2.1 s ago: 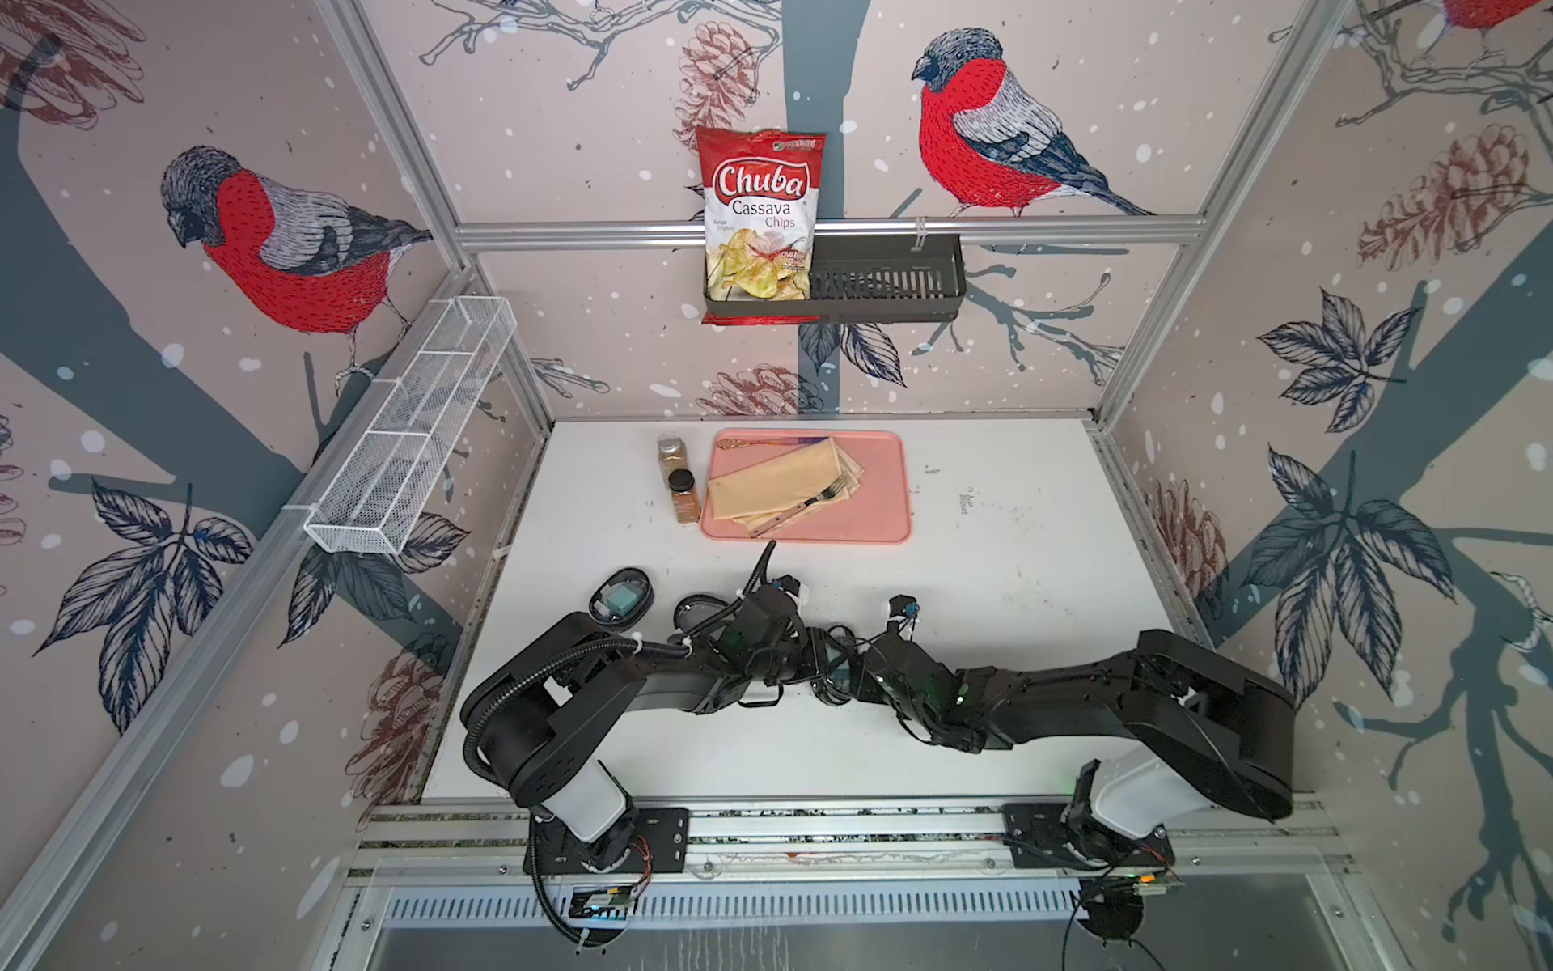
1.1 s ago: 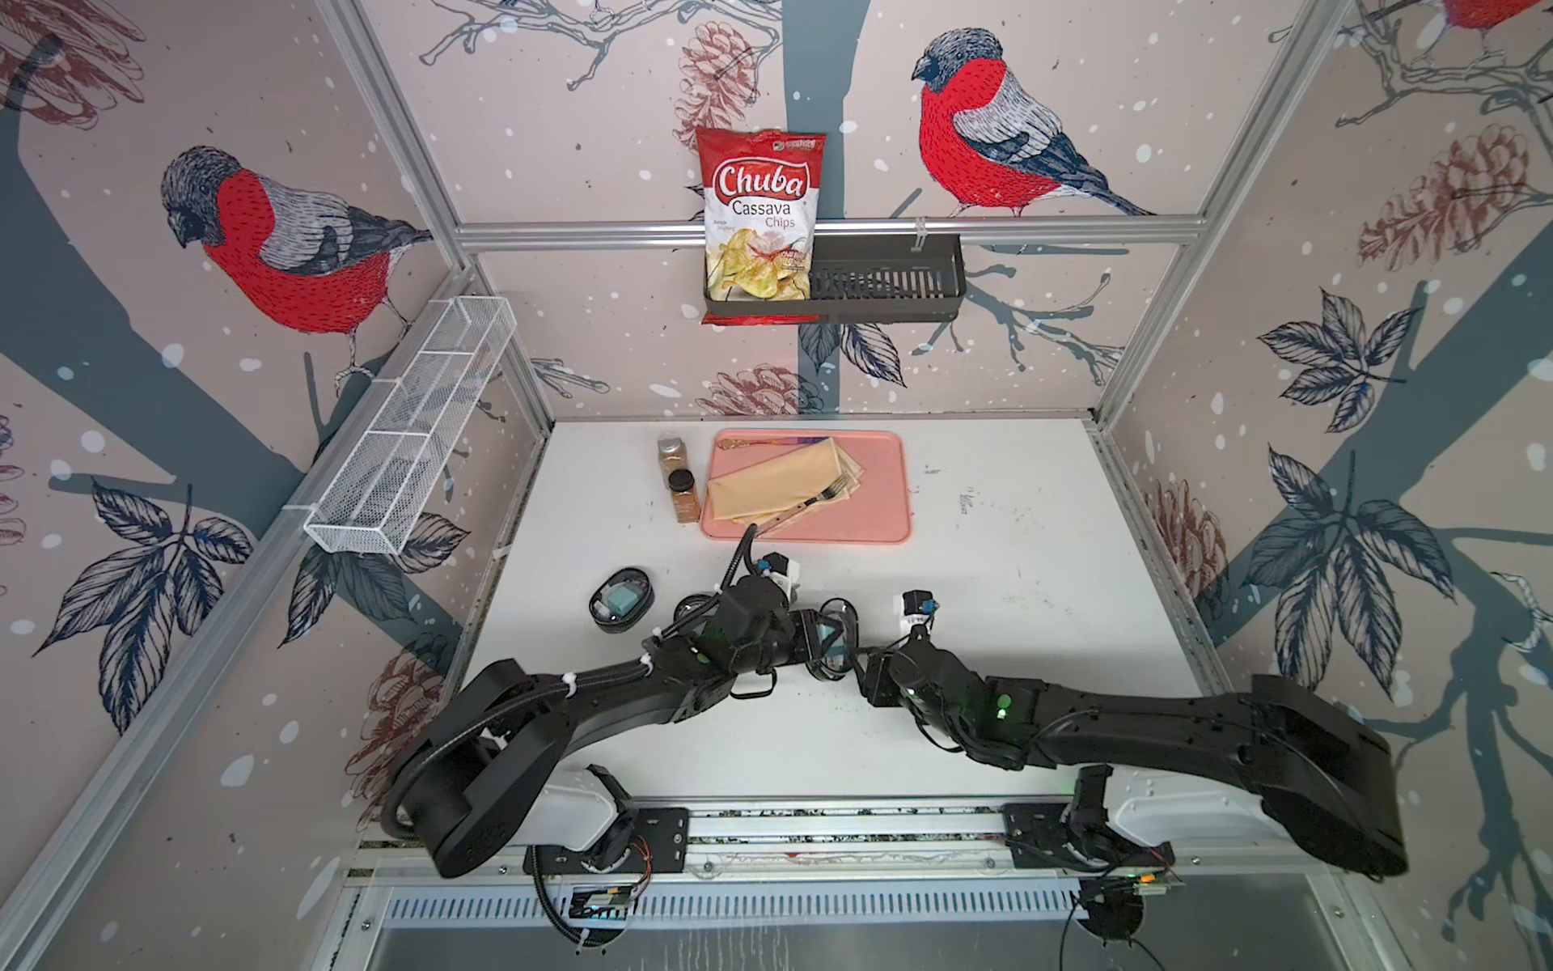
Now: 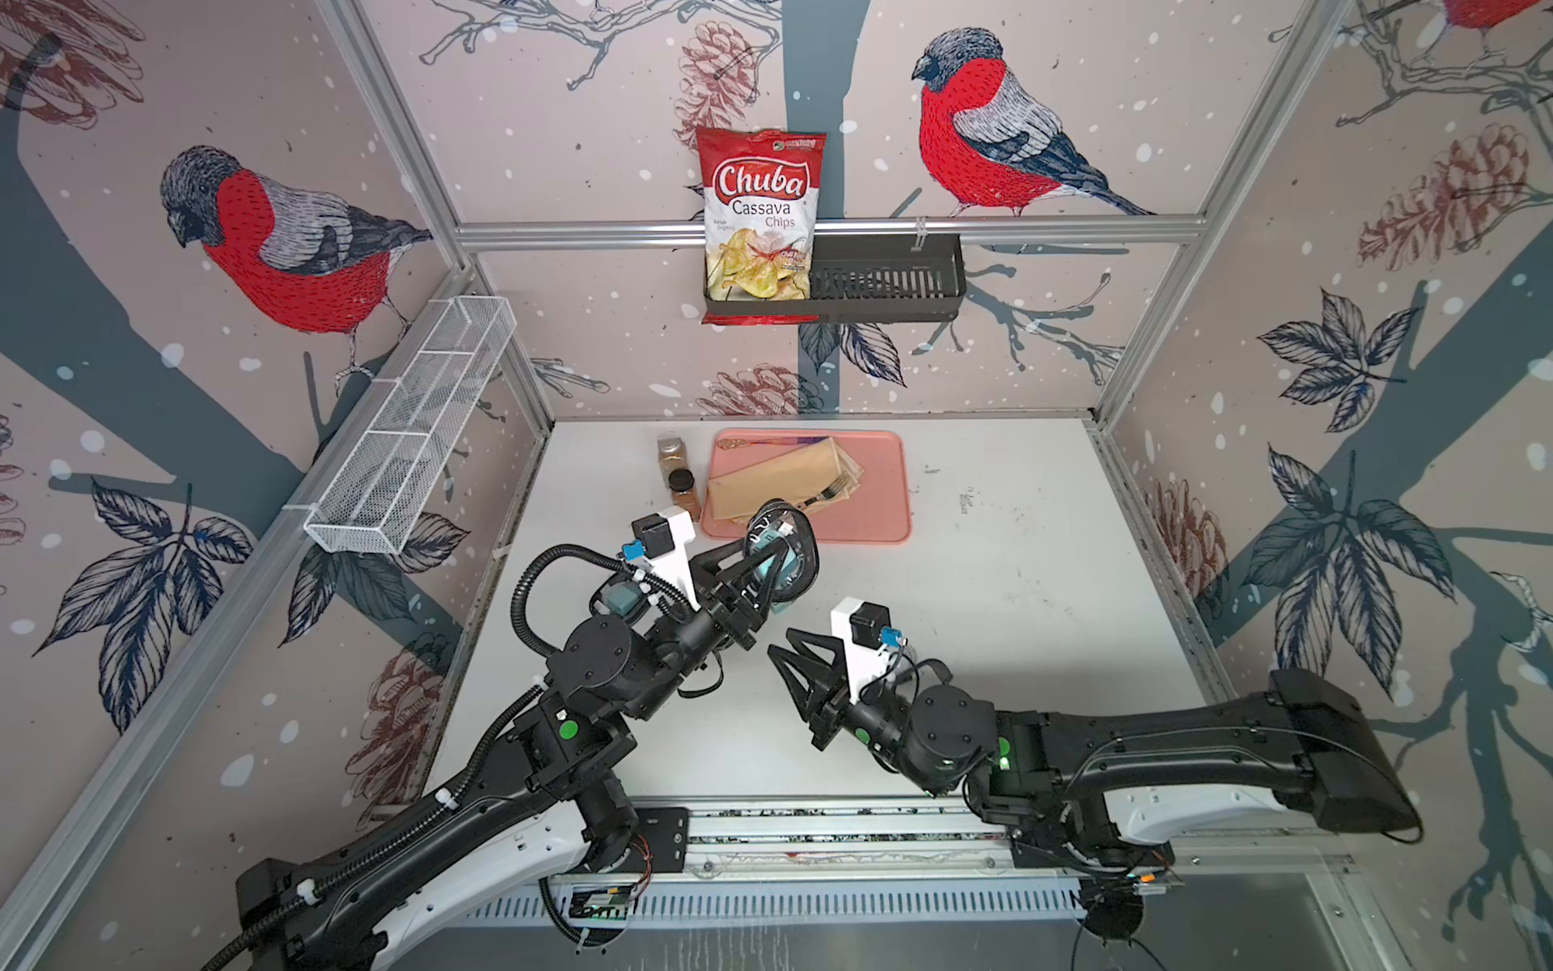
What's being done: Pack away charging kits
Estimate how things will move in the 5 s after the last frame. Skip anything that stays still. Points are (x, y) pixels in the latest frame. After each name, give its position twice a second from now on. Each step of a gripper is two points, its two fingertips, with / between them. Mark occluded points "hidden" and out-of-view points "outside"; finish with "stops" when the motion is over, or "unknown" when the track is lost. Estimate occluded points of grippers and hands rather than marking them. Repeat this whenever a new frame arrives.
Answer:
clear oval pouch with black rim and teal charger: (779, 551) (781, 546) (786, 549) (783, 547) (781, 548) (779, 546) (775, 546) (766, 555) (757, 566) (764, 572) (754, 581)
robot's left gripper: (768, 535)/(784, 543) (770, 531)/(787, 539) (775, 535)/(792, 543) (771, 533)/(788, 541) (770, 533)/(787, 540) (768, 532)/(786, 539) (765, 532)/(783, 539) (750, 539)/(767, 543) (747, 556)/(761, 562) (757, 562)/(770, 570) (753, 570)/(768, 582)
robot's right gripper: (769, 650)/(786, 635) (757, 612)/(772, 600) (755, 616)/(770, 603) (755, 613)/(770, 600) (763, 610)/(779, 598) (761, 603)/(776, 591) (760, 594)/(763, 592) (789, 592)/(790, 591) (791, 589)/(792, 588) (798, 588)/(799, 587) (792, 601)/(793, 600)

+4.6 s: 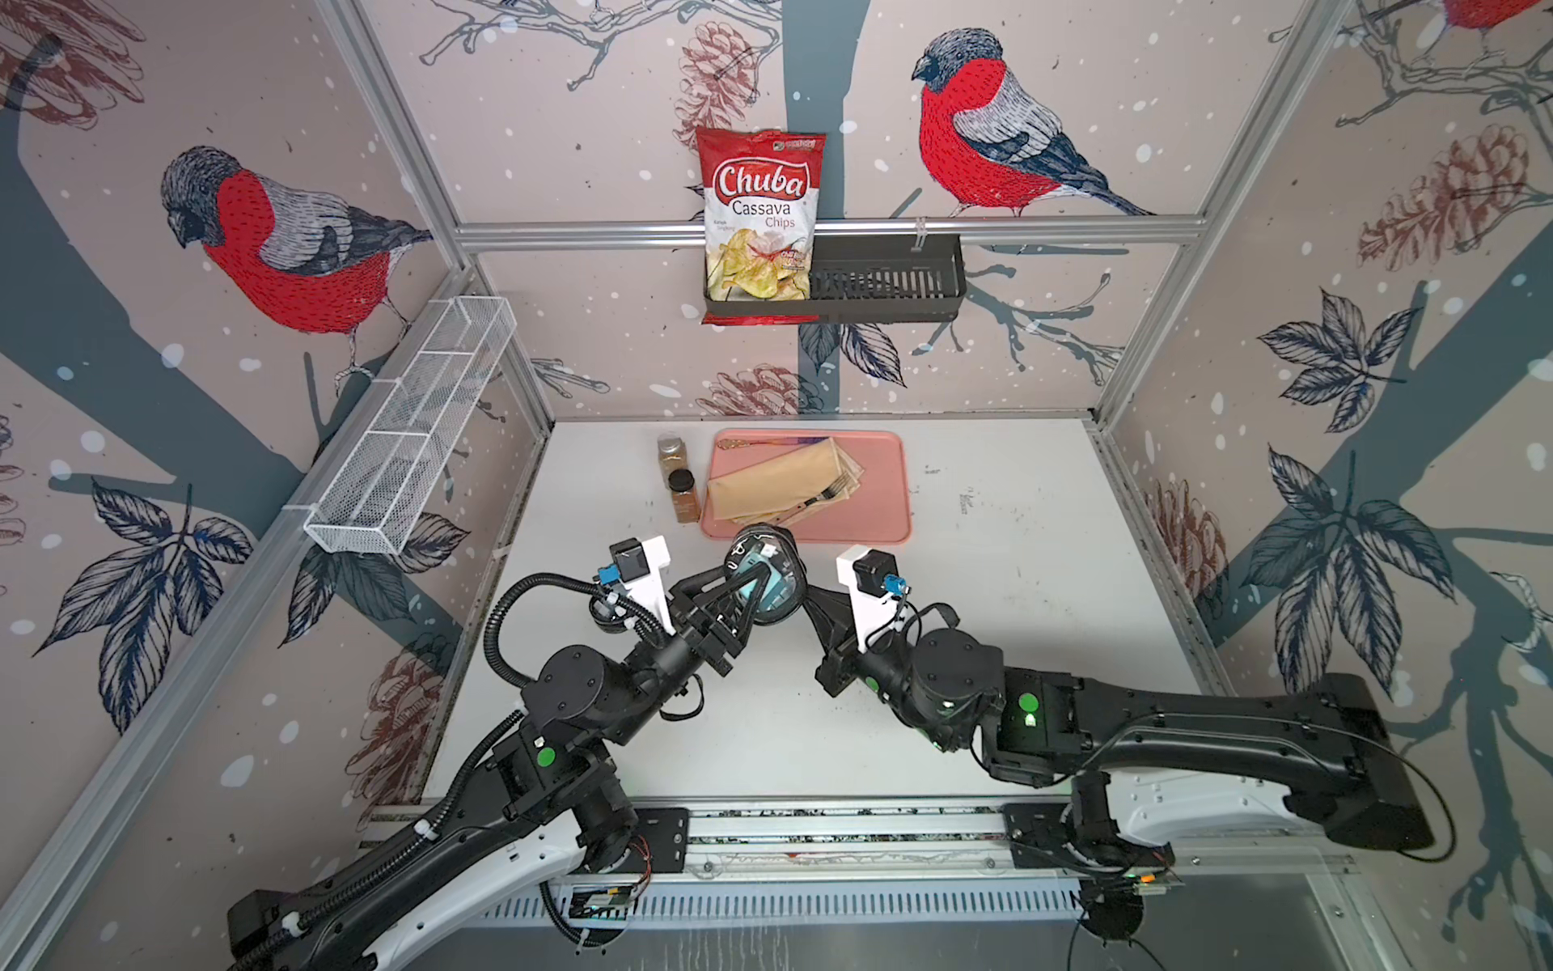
clear oval pouch with black rim and teal charger: (764, 573) (752, 583) (742, 587) (749, 588) (761, 588) (780, 581) (797, 583) (814, 586) stops
robot's left gripper: (757, 562)/(770, 570) (751, 571)/(768, 583) (754, 568)/(770, 579) (757, 570)/(769, 578) (766, 572)/(779, 580) (789, 570)/(804, 578) (802, 578)/(818, 589) (823, 581)/(839, 592) (832, 585)/(848, 598) (787, 601)/(827, 639) (778, 587)/(810, 636)
robot's right gripper: (797, 591)/(798, 590) (791, 601)/(793, 600) (767, 622)/(768, 621) (775, 628)/(776, 627) (800, 601)/(801, 600) (811, 587)/(812, 586) (823, 582)/(825, 581) (850, 556)/(851, 555) (851, 560)/(853, 559) (857, 556)/(858, 555) (844, 570)/(844, 569)

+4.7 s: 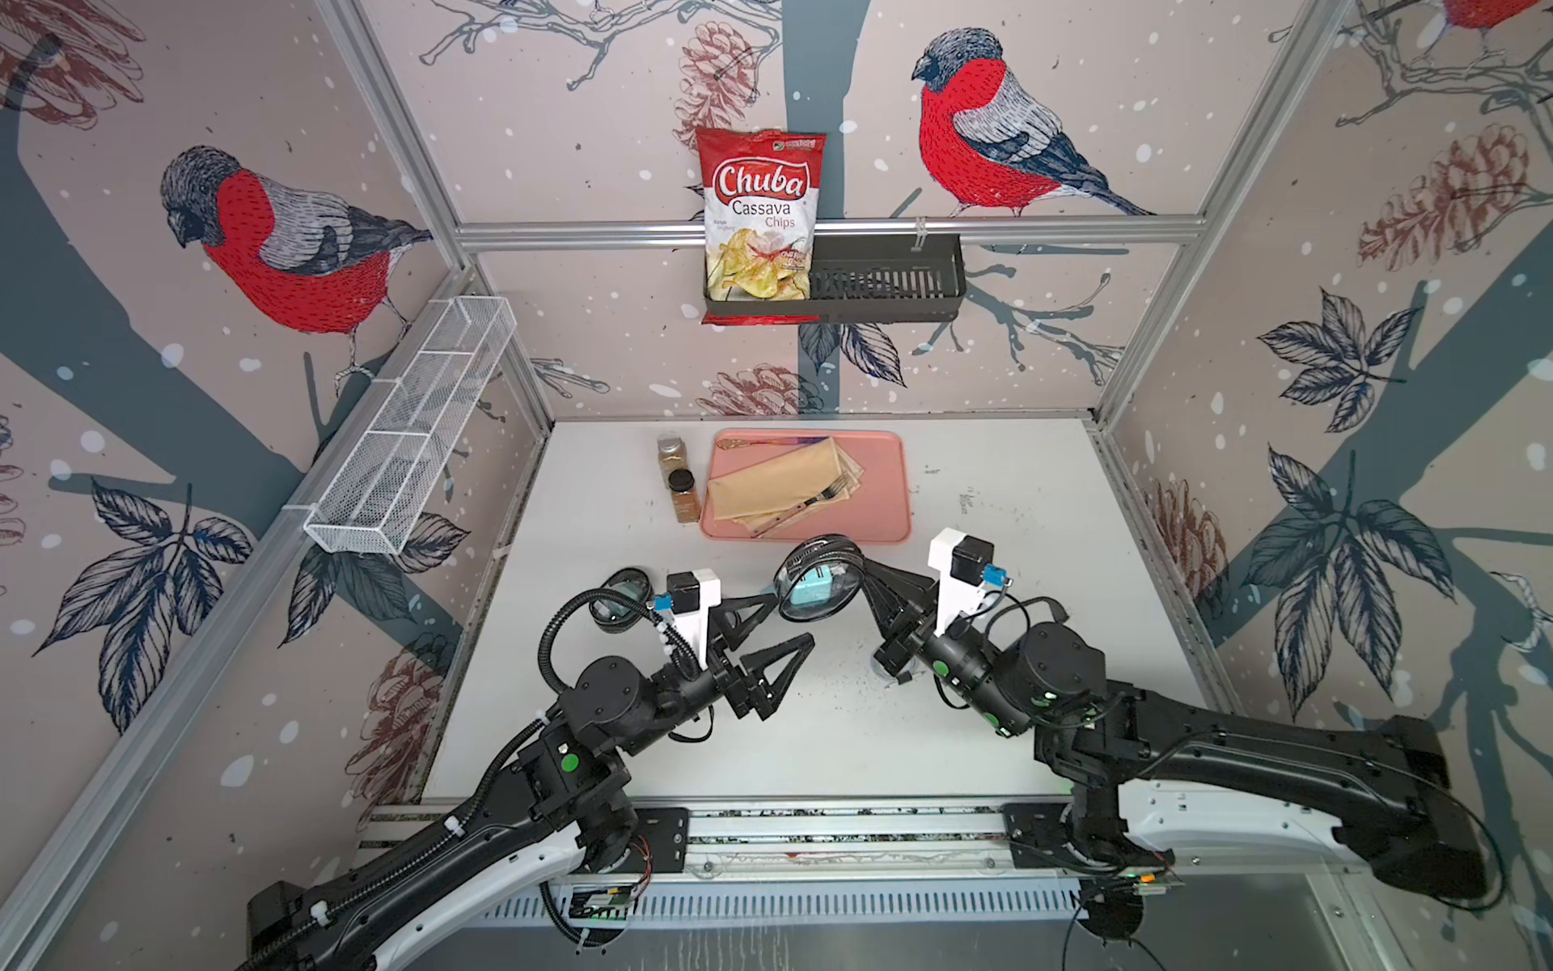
clear oval pouch with black rim and teal charger: (818, 578) (808, 583) (803, 585) (806, 585) (805, 581) (810, 576) (814, 584) (813, 593) (815, 602) (819, 612) (817, 617)
robot's left gripper: (778, 599)/(813, 640) (773, 577)/(807, 629) (783, 562)/(813, 611) (794, 548)/(818, 588) (808, 561)/(817, 579) (814, 556)/(826, 571) (821, 572)/(837, 583) (824, 585)/(840, 598) (825, 599)/(840, 613) stops

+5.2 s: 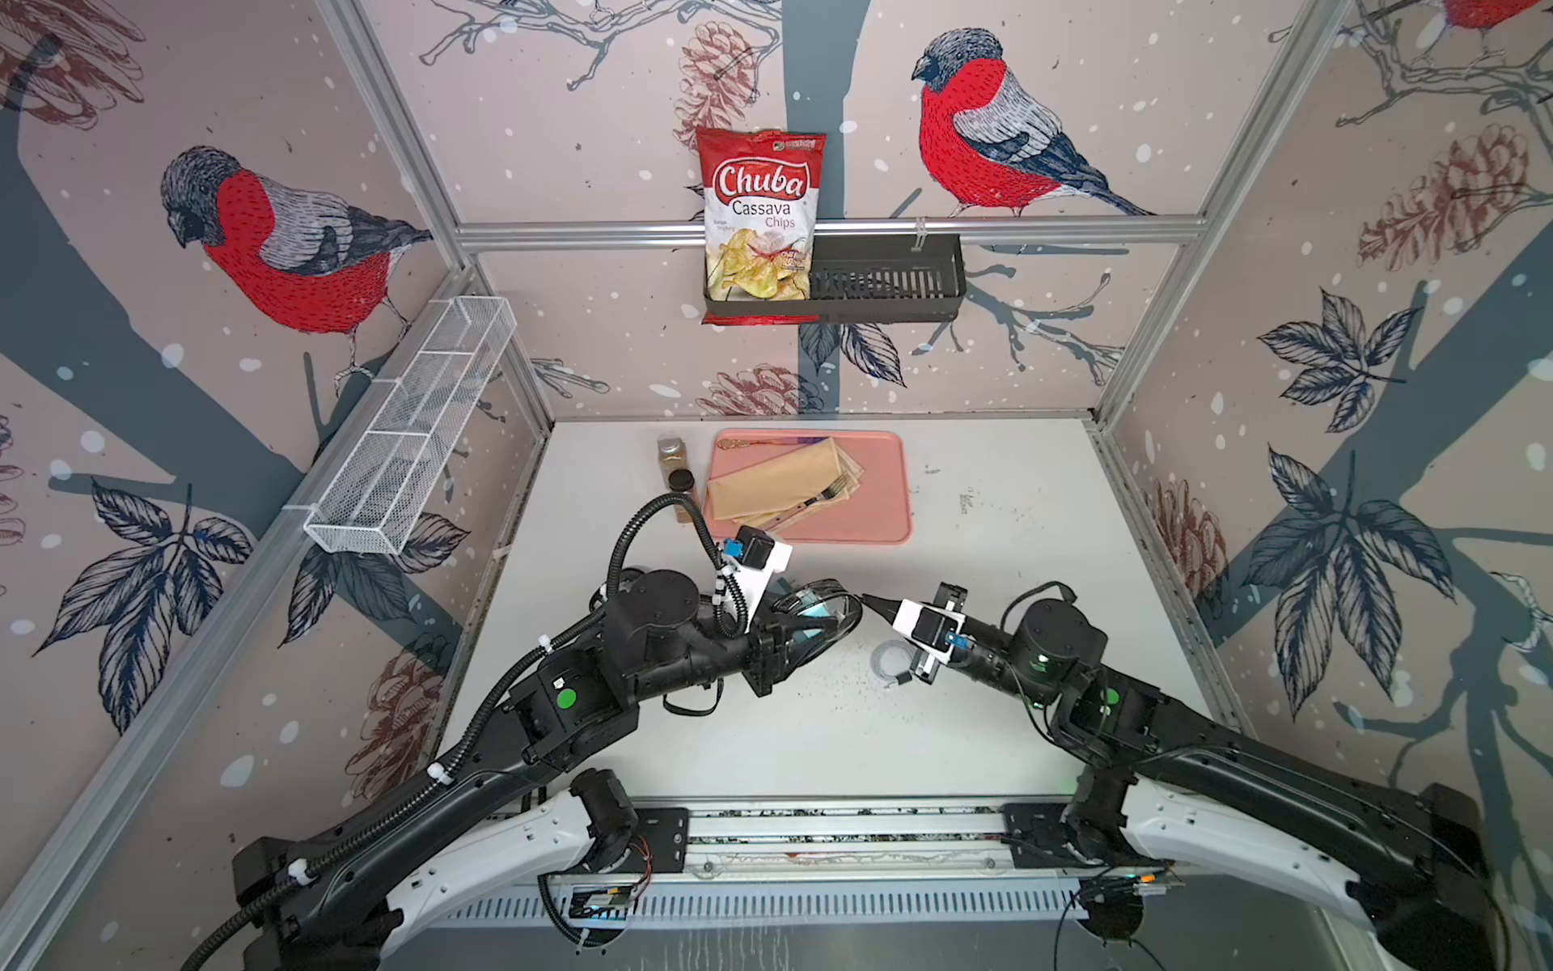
clear oval pouch with black rim and teal charger: (815, 619) (823, 617) (820, 612) (828, 583) (826, 585) (810, 585) (806, 586) (802, 587) (809, 593) (781, 615) (693, 585)
robot's left gripper: (820, 614)/(834, 628) (834, 615)/(848, 629) (832, 607)/(847, 621) (812, 603)/(840, 639) (825, 569)/(852, 614) (822, 557)/(831, 572) (815, 558)/(828, 572) (813, 573)/(828, 585) (828, 580)/(843, 592) (795, 602)/(812, 611) (685, 569)/(701, 565)
robot's right gripper: (865, 594)/(866, 592) (861, 574)/(861, 572) (856, 568)/(856, 566) (865, 551)/(866, 549) (870, 557)/(870, 555) (849, 565)/(850, 563) (848, 555)/(849, 553) (838, 557)/(838, 556) (842, 567)/(843, 565) (838, 569)/(850, 536) (863, 638)/(901, 568)

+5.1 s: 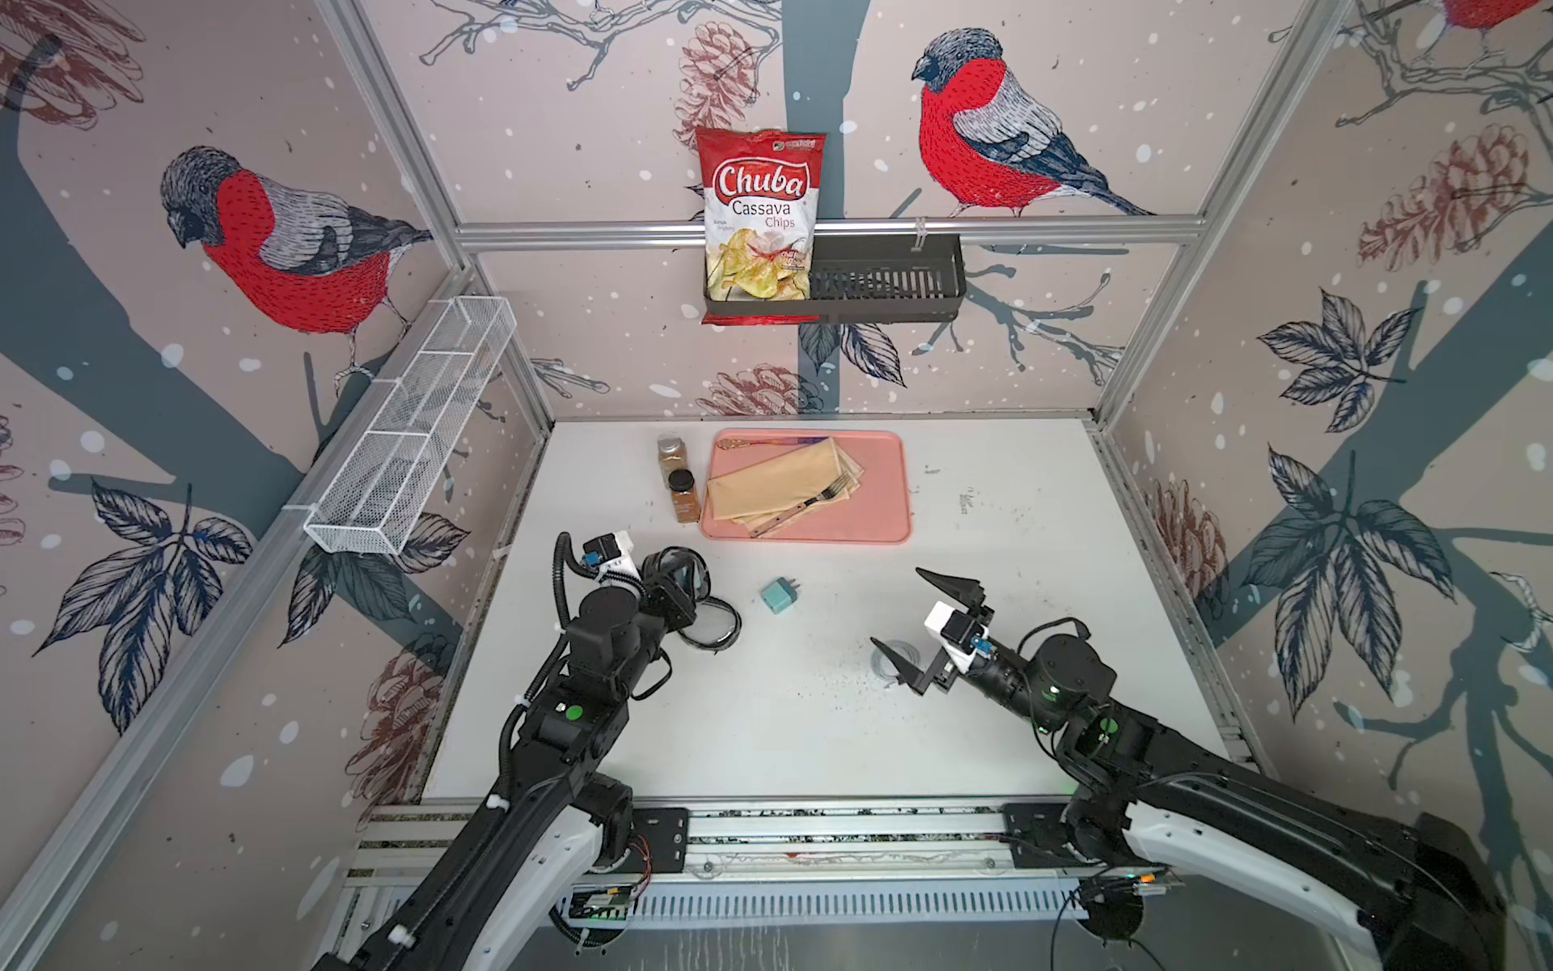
clear oval pouch with black rim and teal charger: (675, 578) (665, 541) (669, 546) (674, 551) (674, 555) (667, 559) (660, 563) (675, 563) hidden hidden hidden
robot's left gripper: (675, 566)/(690, 559) (664, 531)/(677, 521) (682, 533)/(692, 522) (687, 545)/(697, 532) (659, 578)/(688, 536) (626, 580)/(657, 534) (612, 548)/(650, 507) (647, 546)/(682, 508) (653, 564)/(692, 520) (733, 558)/(779, 528) (735, 580)/(780, 555)
robot's right gripper: (874, 636)/(916, 572) (941, 573)/(995, 561) (940, 568)/(989, 566) (928, 567)/(978, 567) (928, 564)/(977, 566) (912, 568)/(958, 570) (900, 576)/(947, 577) (895, 577)/(942, 578) (880, 583)/(926, 583) (889, 592)/(936, 595) (905, 614)/(949, 625)

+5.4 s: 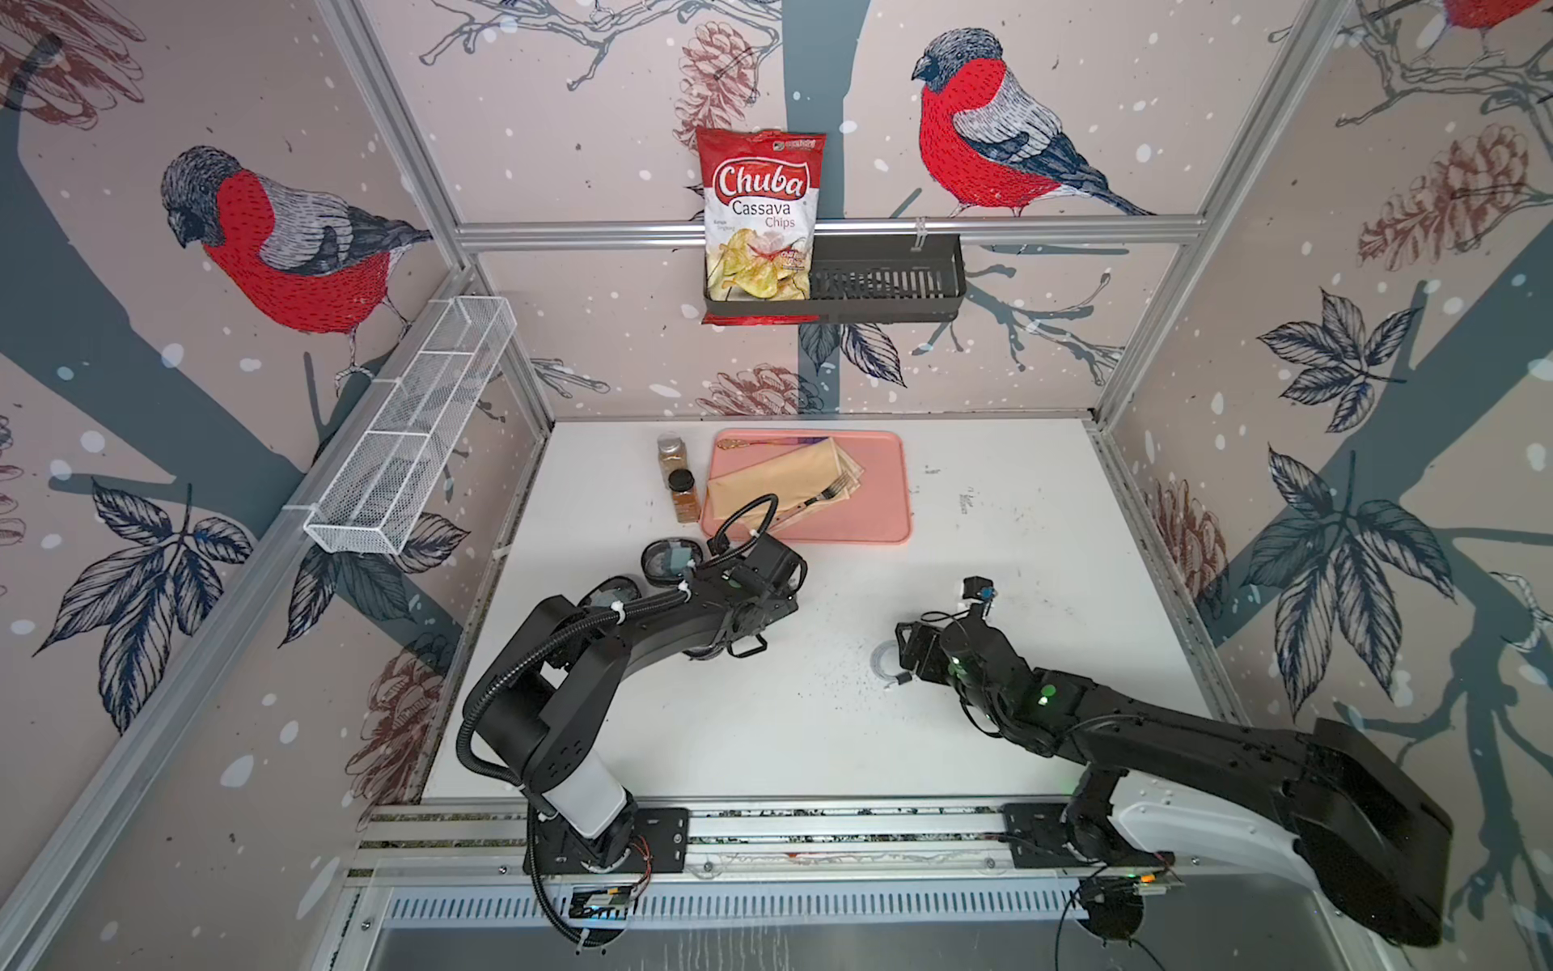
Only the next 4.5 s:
robot's left gripper: (733, 619)/(779, 595) (707, 646)/(756, 618) (656, 640)/(710, 606) (656, 611)/(710, 588) (677, 615)/(711, 606) (682, 618)/(701, 614) (693, 610)/(697, 609) (710, 602)/(713, 601) stops
robot's right gripper: (898, 628)/(942, 638) (910, 642)/(953, 660) (902, 650)/(939, 668) (887, 647)/(916, 658) (888, 653)/(919, 662) (890, 652)/(921, 662) (895, 656)/(928, 666) (893, 666)/(926, 678) (894, 671)/(921, 683) (889, 654)/(905, 661)

